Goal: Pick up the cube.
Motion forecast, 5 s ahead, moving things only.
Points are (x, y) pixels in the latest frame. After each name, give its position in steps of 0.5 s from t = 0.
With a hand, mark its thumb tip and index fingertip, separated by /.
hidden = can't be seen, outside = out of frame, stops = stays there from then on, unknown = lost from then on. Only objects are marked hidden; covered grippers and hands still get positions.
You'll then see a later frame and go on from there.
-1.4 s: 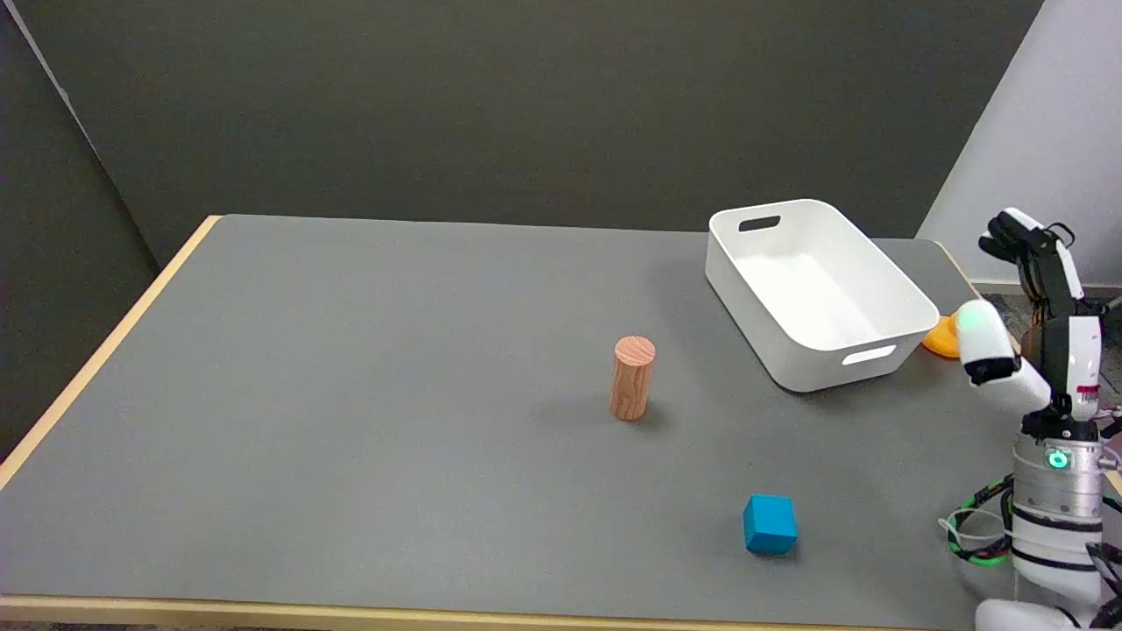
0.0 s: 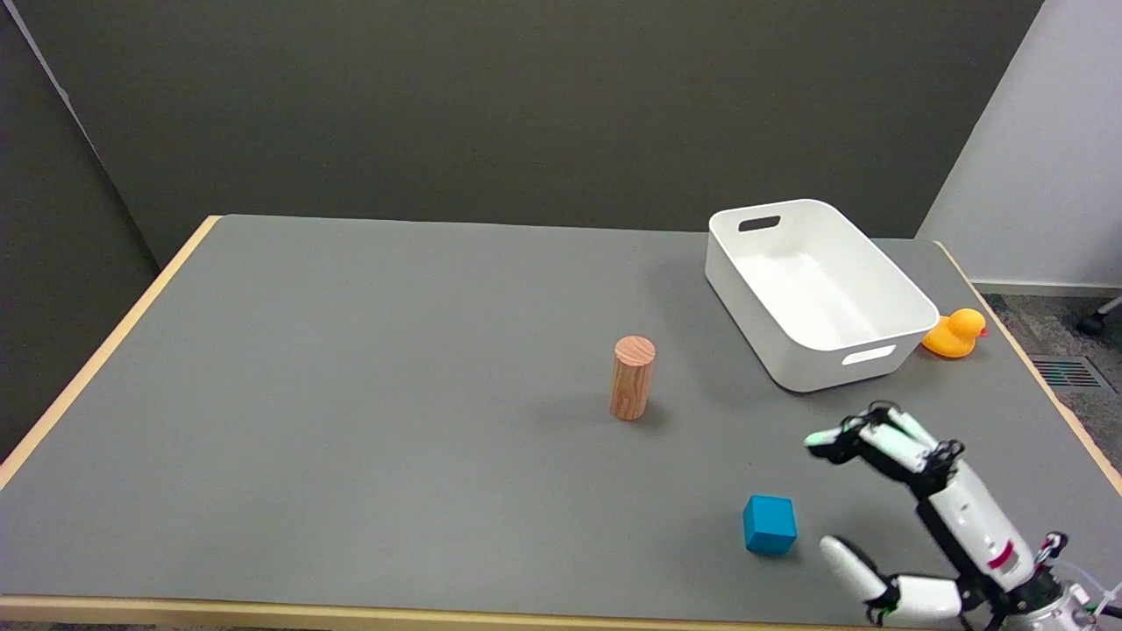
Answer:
blue cube: (770, 524) (770, 524) (770, 524) (768, 519) (766, 511) (759, 501) stops
white robot hand: (826, 542)/(806, 442) (786, 574)/(760, 467) (771, 567)/(746, 462) (772, 551)/(753, 463) (780, 534)/(770, 473) (785, 514)/(787, 489) (782, 517)/(768, 447) (773, 519)/(757, 417) (757, 533)/(738, 426) (752, 533)/(733, 435) (749, 529)/(731, 445)

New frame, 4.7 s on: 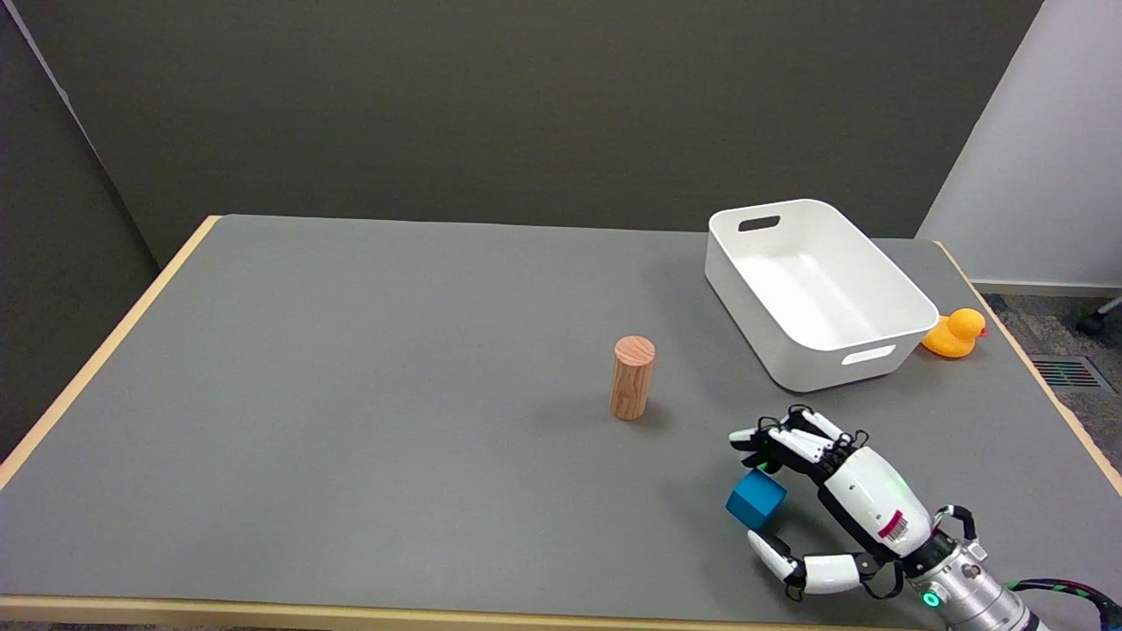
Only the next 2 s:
blue cube: (756, 500) (757, 498) (759, 496) (760, 495) (765, 479)
white robot hand: (750, 533)/(731, 438) (748, 526)/(730, 449) (746, 520)/(729, 460) (735, 522)/(739, 471) (736, 505)/(746, 458)

